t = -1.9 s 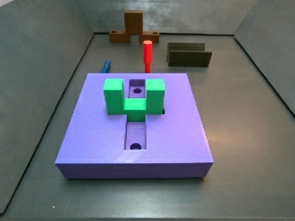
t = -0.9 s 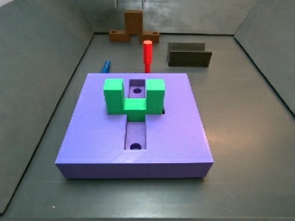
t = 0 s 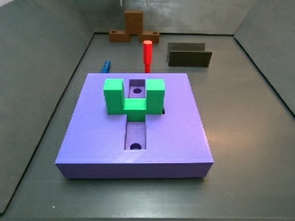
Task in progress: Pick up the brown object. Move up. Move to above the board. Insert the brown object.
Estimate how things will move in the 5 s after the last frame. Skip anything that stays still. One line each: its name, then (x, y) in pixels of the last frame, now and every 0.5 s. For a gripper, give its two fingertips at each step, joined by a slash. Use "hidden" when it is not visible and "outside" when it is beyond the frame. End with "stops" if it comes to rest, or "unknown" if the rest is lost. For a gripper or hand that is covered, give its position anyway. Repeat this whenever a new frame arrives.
gripper: (147, 5)/(123, 5) (152, 9)/(128, 9) (149, 9)/(125, 9) (147, 14)/(123, 13) (146, 21)/(123, 20) (140, 23)/(130, 22) (139, 23)/(128, 22) (140, 22)/(129, 21) (141, 18)/(130, 18) outside outside

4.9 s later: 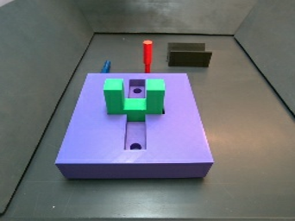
brown T-shaped block: hidden hidden hidden hidden hidden (153, 0) (149, 1) (144, 11) (140, 36) (135, 54) (131, 61)
gripper: outside outside outside outside outside outside outside outside (140, 9)/(138, 0) (131, 35)/(135, 25) (132, 39)/(135, 28)

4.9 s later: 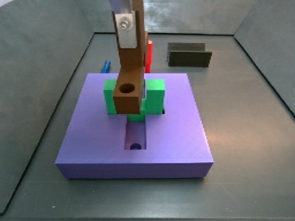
brown T-shaped block: (130, 59) (134, 68) (137, 77) (139, 84) (143, 87) (137, 87) (139, 89) (139, 94) (137, 97) (135, 101) (134, 102)
gripper: (129, 38)/(133, 27) (133, 51)/(136, 40) (138, 58)/(138, 47) (136, 66)/(137, 54) (142, 72)/(142, 60) (134, 71)/(135, 59) (140, 71)/(140, 60) (138, 78)/(138, 66) (137, 83)/(137, 70) (135, 86)/(136, 74) (135, 87)/(136, 74)

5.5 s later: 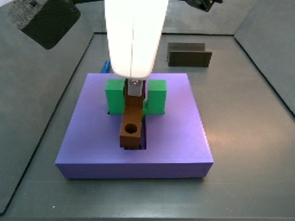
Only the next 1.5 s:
brown T-shaped block: (134, 102) (135, 102) (138, 102) (138, 108)
gripper: (135, 87)/(137, 75) (137, 87)/(138, 74) (138, 88)/(139, 75) (139, 95)/(140, 82)

